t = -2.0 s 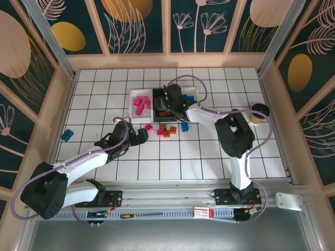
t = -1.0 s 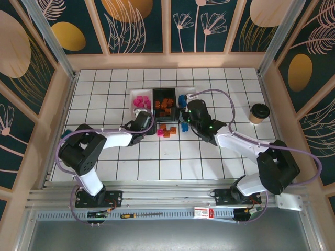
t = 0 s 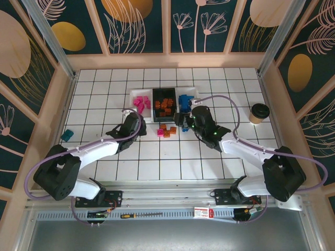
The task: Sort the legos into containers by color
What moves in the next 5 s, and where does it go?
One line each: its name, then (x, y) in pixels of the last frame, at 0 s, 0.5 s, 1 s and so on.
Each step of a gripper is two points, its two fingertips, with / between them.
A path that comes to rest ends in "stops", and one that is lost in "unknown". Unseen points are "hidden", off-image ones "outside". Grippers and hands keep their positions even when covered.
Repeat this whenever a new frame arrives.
blue lego brick: (185, 127) hidden (185, 127) hidden hidden hidden hidden (188, 99) stops
robot's left gripper: (137, 123)/(141, 123) (138, 100)/(142, 99) (131, 102)/(148, 97) (131, 126)/(148, 122) (130, 131)/(146, 127) (132, 135)/(147, 131) (131, 135)/(146, 132) (144, 131)/(158, 130) (149, 130)/(162, 130) (139, 137)/(152, 137) (147, 133)/(153, 133)
robot's right gripper: (177, 114)/(188, 114) (182, 124)/(192, 124) (182, 132)/(192, 131) (180, 127)/(190, 126) (183, 131)/(188, 131) (183, 106)/(188, 105) (180, 96)/(189, 96) (180, 106)/(190, 106) (184, 110)/(194, 110) stops

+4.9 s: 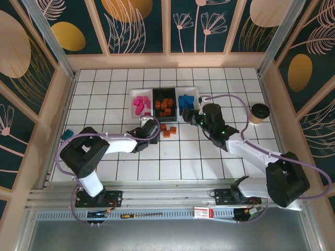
robot's left gripper: (146, 133)/(155, 133) (140, 127)/(145, 126) (135, 100)/(139, 99) (134, 101)/(146, 98) (129, 103)/(146, 98) (130, 133)/(145, 129) (129, 138)/(145, 134) (129, 139)/(145, 135) stops
robot's right gripper: (186, 110)/(196, 111) (187, 113)/(198, 113) (189, 116)/(199, 117) (188, 121)/(199, 121) (184, 125)/(195, 125) (174, 131)/(184, 130) (171, 128)/(179, 128) (181, 134)/(188, 134) (175, 130)/(185, 130) (179, 133)/(183, 132) (165, 108)/(169, 107)

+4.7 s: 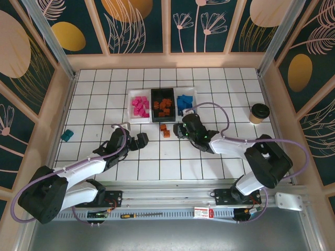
orange lego brick: (166, 134) (166, 134) (166, 134) (166, 134) hidden hidden hidden hidden hidden (159, 109) (159, 109)
robot's left gripper: (129, 140)/(145, 136) (131, 141)/(146, 137) (131, 140)/(146, 136) (130, 140)/(145, 136) (130, 140)/(145, 136) (130, 140)/(145, 136) (131, 141)/(146, 137) (132, 142)/(147, 138) (136, 139)/(152, 136) (152, 133)/(168, 132) (159, 127)/(168, 126)
robot's right gripper: (176, 126)/(180, 126) (159, 101)/(163, 100) (155, 93)/(165, 92) (156, 112)/(167, 109) (158, 132)/(169, 129) (164, 133)/(170, 131) (161, 121)/(166, 120) (155, 99)/(162, 98) (158, 101)/(170, 100) (176, 111)/(188, 111) (186, 112)/(198, 112)

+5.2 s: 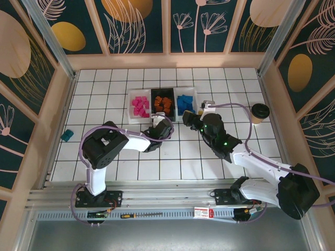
robot's left gripper: (160, 126)/(166, 126) (162, 123)/(166, 123) (161, 101)/(166, 100) (150, 99)/(167, 95) (110, 99)/(130, 94) (78, 110)/(97, 102) (85, 120)/(103, 114) stops
robot's right gripper: (187, 112)/(199, 112) (189, 115)/(200, 116) (189, 116)/(201, 118) (190, 115)/(206, 117) (199, 112)/(218, 115) (209, 108)/(227, 113) (210, 110)/(228, 114) (211, 112)/(229, 115) (236, 113)/(254, 119) (228, 114)/(246, 118) (230, 112)/(248, 117)

